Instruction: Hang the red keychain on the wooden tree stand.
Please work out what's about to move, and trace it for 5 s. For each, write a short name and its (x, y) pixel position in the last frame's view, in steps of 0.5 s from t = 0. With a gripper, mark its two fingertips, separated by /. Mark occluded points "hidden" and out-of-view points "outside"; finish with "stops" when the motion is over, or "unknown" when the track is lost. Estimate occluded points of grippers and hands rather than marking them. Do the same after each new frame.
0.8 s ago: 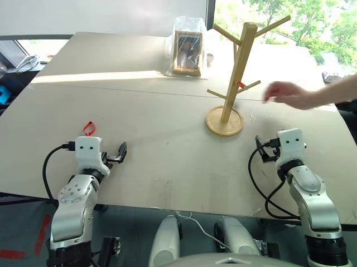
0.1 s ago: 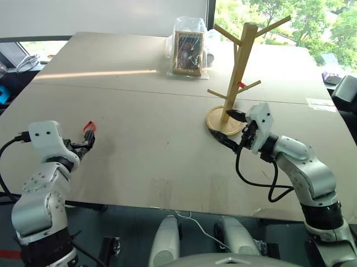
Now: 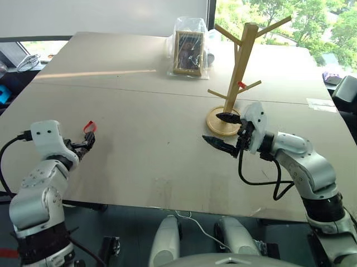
red keychain: (89, 130) (89, 130) (90, 130) (91, 131) (93, 130) (94, 128) (94, 128) (94, 128) (118, 121) (178, 102) (238, 83)
left gripper: (91, 132)/(62, 135) (104, 134)/(78, 136) (98, 135)/(83, 137) (93, 137)/(89, 137) (99, 137)/(84, 138) (96, 134)/(90, 133) (95, 134)/(92, 133) (95, 135)/(93, 134) (118, 127)/(115, 126) (173, 108)/(171, 106) (228, 89)/(226, 86)
right gripper: (202, 136)/(216, 115) (190, 141)/(199, 116) (190, 140)/(200, 115) (191, 139)/(200, 115) (192, 139)/(202, 115) (193, 139)/(203, 115) (193, 138)/(203, 115) (193, 138)/(203, 114) (202, 135)/(215, 111) (223, 126)/(243, 105) (244, 117)/(272, 98)

